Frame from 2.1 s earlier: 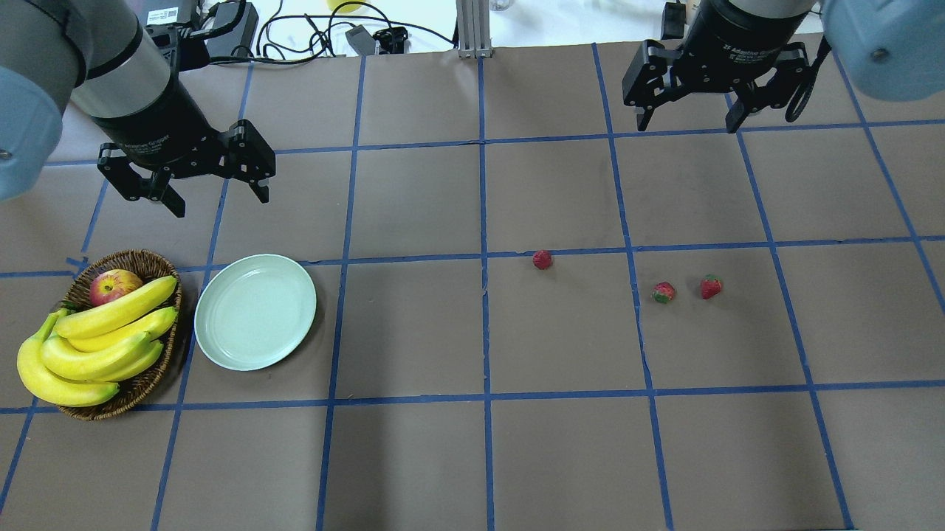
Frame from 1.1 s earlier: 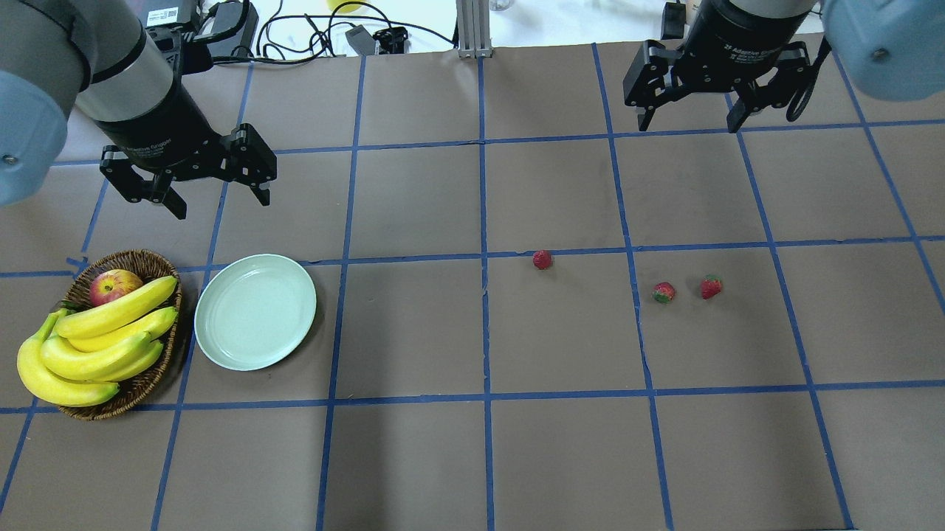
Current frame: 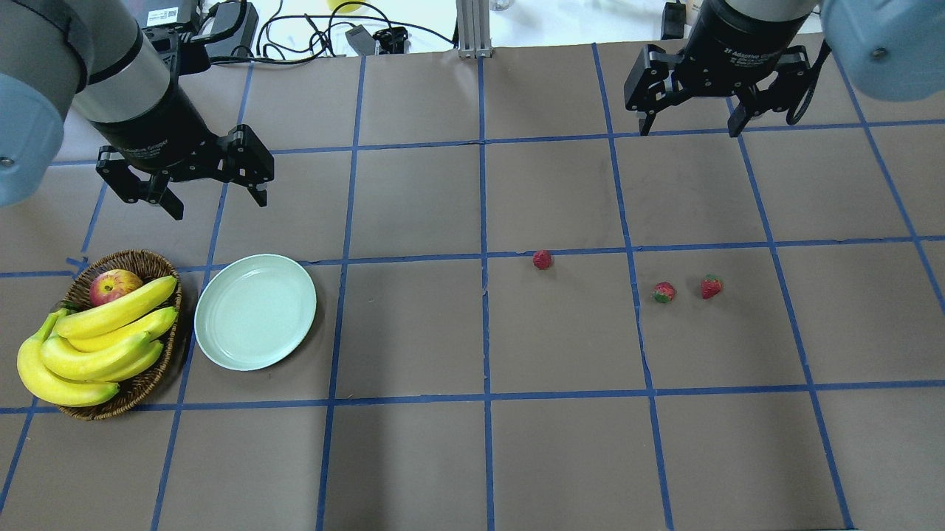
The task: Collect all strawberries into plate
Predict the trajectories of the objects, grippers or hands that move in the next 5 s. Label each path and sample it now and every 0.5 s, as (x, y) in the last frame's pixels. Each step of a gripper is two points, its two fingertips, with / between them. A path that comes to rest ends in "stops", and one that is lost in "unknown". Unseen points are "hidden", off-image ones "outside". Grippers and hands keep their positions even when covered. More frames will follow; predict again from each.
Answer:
red strawberry: (542, 260) (542, 260) (542, 260) (542, 260) (542, 260) (542, 260) (497, 269) (440, 284) (420, 312) stops
robot's right gripper: (644, 124)/(726, 125) (632, 110)/(710, 112) (581, 120)/(647, 123) (534, 196)/(589, 200) (527, 254)/(573, 258) (526, 264)/(554, 266) (520, 258)/(537, 260) (431, 289)/(449, 293) (410, 314)/(430, 318) (424, 270)/(478, 278) (543, 238)/(601, 238)

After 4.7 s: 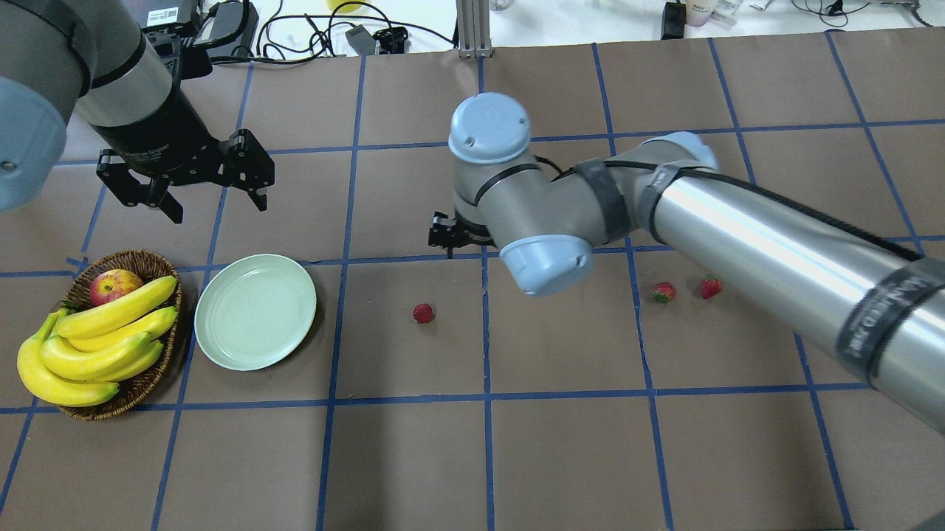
red strawberry: (664, 292) (664, 292) (664, 292) (664, 292) (661, 292) (659, 292) (659, 292) (639, 278) (583, 265) (469, 263) (444, 270)
robot's right gripper: (469, 247)/(526, 252) (594, 247)/(652, 245) (646, 286)/(702, 285) (653, 297)/(695, 297) (640, 290)/(676, 291) (642, 287)/(677, 288) (650, 289)/(670, 289) (641, 277)/(661, 278) (545, 256)/(563, 260) (448, 260)/(465, 266) (432, 267)/(457, 275)

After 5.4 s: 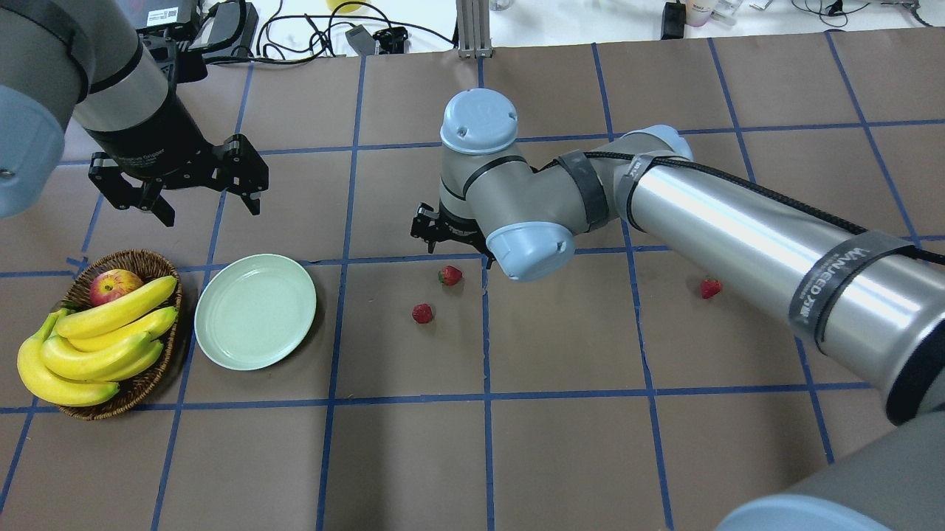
red strawberry: (710, 288) (710, 288) (710, 287) (703, 276) (696, 265) (688, 254) (568, 243) (505, 268) (443, 301) stops
robot's right gripper: (436, 248)/(489, 263) (559, 211)/(617, 218) (670, 242)/(721, 244) (699, 287)/(739, 289) (708, 287)/(728, 288) (682, 259)/(700, 260) (553, 243)/(571, 249) (456, 275)/(472, 280) (436, 308)/(452, 312) (431, 282)/(472, 291) (492, 220)/(554, 228)

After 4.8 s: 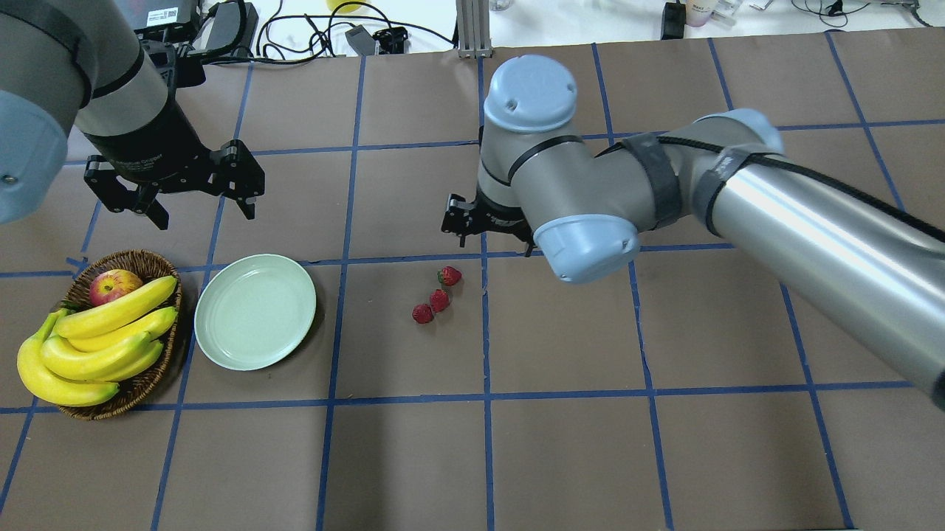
robot's left gripper: (171, 225)/(250, 214) (182, 238)/(258, 226) (232, 251)/(301, 239) (302, 255)/(365, 249) (349, 270)/(407, 263) (381, 252)/(434, 257) (406, 265)/(456, 271) (413, 282)/(462, 288) (418, 294)/(457, 299) (419, 297)/(457, 302) (429, 299)/(451, 301)
robot's right gripper: (467, 239)/(527, 248) (530, 170)/(598, 178) (582, 120)/(658, 128) (624, 129)/(697, 133) (644, 130)/(724, 135) (650, 127)/(733, 132) stops

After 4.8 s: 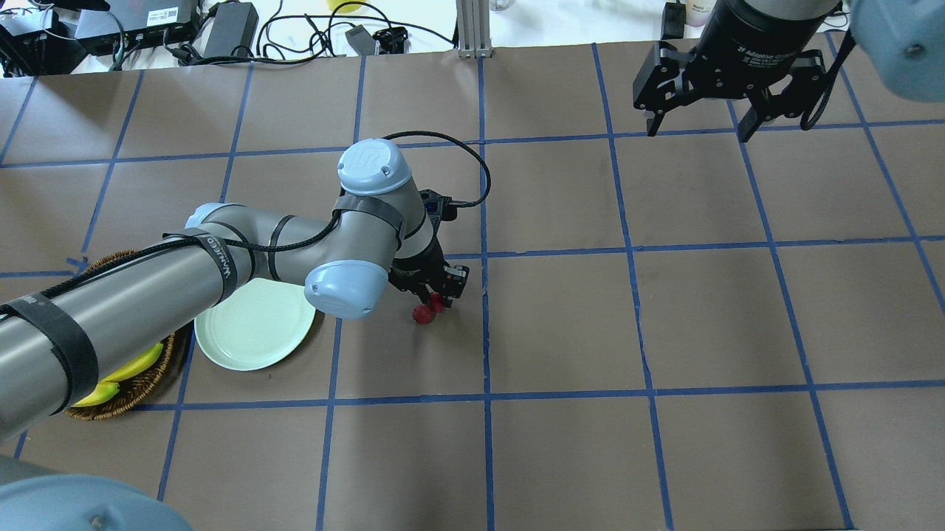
red strawberry: (437, 302) (439, 277) (423, 225) (301, 200) (246, 265) (239, 298) (235, 304) (231, 311) (238, 330) stops
robot's left gripper: (421, 299)/(455, 302) (437, 277)/(454, 279) (408, 212)/(426, 211) (276, 208)/(294, 206) (227, 268)/(246, 266) (232, 305)/(251, 303) (227, 314)/(246, 313) (223, 316)/(243, 314) (199, 297)/(255, 291) (224, 251)/(282, 247) (303, 220)/(358, 222)

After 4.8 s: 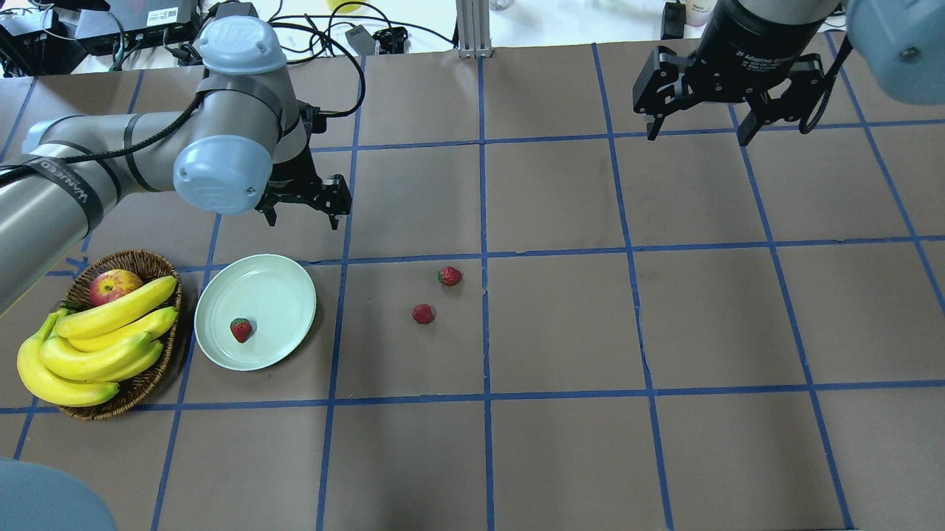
red strawberry: (449, 276) (449, 276) (449, 276) (449, 276) (450, 279) (450, 283) (450, 283) (450, 283) (451, 281) (451, 275) (410, 236)
robot's left gripper: (273, 225)/(330, 227) (372, 226)/(424, 228) (414, 239)/(463, 245) (432, 256)/(475, 263) (452, 266)/(456, 267) (453, 259)/(455, 260) (434, 259)/(471, 262) (424, 275)/(473, 277) (432, 281)/(468, 282) (444, 271)/(461, 272) (397, 223)/(414, 223)

